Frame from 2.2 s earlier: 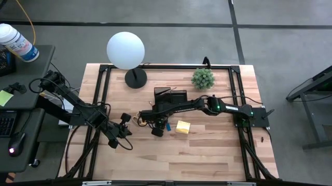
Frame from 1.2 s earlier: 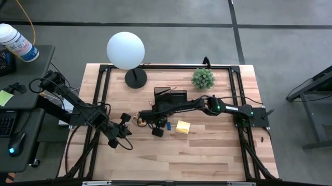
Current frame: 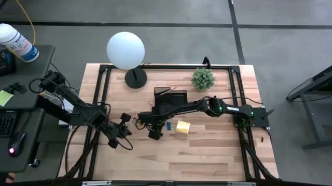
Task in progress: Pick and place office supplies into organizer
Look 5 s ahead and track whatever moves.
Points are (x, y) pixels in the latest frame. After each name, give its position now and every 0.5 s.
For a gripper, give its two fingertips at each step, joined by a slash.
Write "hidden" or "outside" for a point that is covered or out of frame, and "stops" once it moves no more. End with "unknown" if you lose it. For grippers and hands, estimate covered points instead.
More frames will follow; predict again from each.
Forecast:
robot's left gripper: (131, 134)/(131, 134) (131, 134)/(131, 134) (131, 134)/(131, 134) (131, 134)/(131, 134) (132, 134)/(131, 134) (137, 125)/(137, 125) (139, 119)/(139, 120) (137, 119)/(135, 122) (138, 114)/(135, 117) (139, 116)/(137, 119) (140, 119)/(138, 122)
robot's right gripper: (156, 129)/(157, 126) (166, 129)/(167, 127) (173, 125)/(173, 123) (174, 132)/(174, 129) (174, 135)/(174, 132) (178, 138)/(178, 135) (181, 137)/(181, 134) (178, 135)/(179, 133) (176, 135)/(177, 133) stops

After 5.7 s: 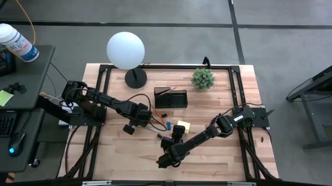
yellow-handled scissors: (144, 123) hidden hidden hidden (149, 91) (147, 86) (144, 83) (145, 84) (150, 84) (151, 86) (153, 87)
robot's left gripper: (139, 121)/(139, 121) (139, 118)/(139, 119) (138, 112)/(138, 112) (143, 97)/(142, 97) (144, 86)/(144, 86) (145, 82)/(145, 82) (139, 79)/(139, 80) (139, 80)/(138, 80) (146, 80)/(145, 80) (147, 82)/(147, 83) (149, 83)/(148, 84)
robot's right gripper: (175, 135)/(175, 133) (176, 135)/(177, 133) (179, 140)/(180, 138) (179, 141)/(179, 138) (176, 140)/(177, 138) (175, 141)/(176, 139) stops

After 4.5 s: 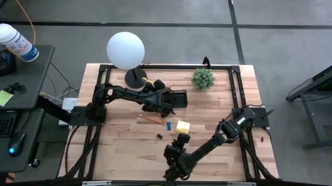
robot's left gripper: (147, 82)/(147, 83) (149, 83)/(148, 84) (152, 81)/(148, 83) (154, 82)/(150, 85) (155, 84)/(152, 87) (146, 103)/(146, 108) (140, 115)/(139, 119) (137, 117)/(137, 118) (139, 111)/(138, 112) stops
robot's right gripper: (173, 142)/(174, 139) (172, 142)/(173, 139) (172, 142)/(173, 139) (173, 142)/(174, 140) (173, 143)/(174, 140) (176, 144)/(177, 142) (176, 139)/(177, 137) (174, 130)/(175, 128) (173, 131)/(174, 129) (173, 134)/(174, 132) (172, 135)/(173, 133)

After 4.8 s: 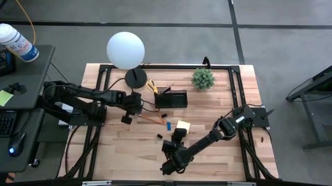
robot's left gripper: (138, 111)/(138, 111) (137, 109)/(137, 109) (135, 112)/(135, 112) (135, 112)/(135, 112) (134, 111)/(133, 113) (137, 109)/(135, 114) (136, 112)/(135, 116) (137, 112)/(135, 116) (139, 111)/(138, 115) stops

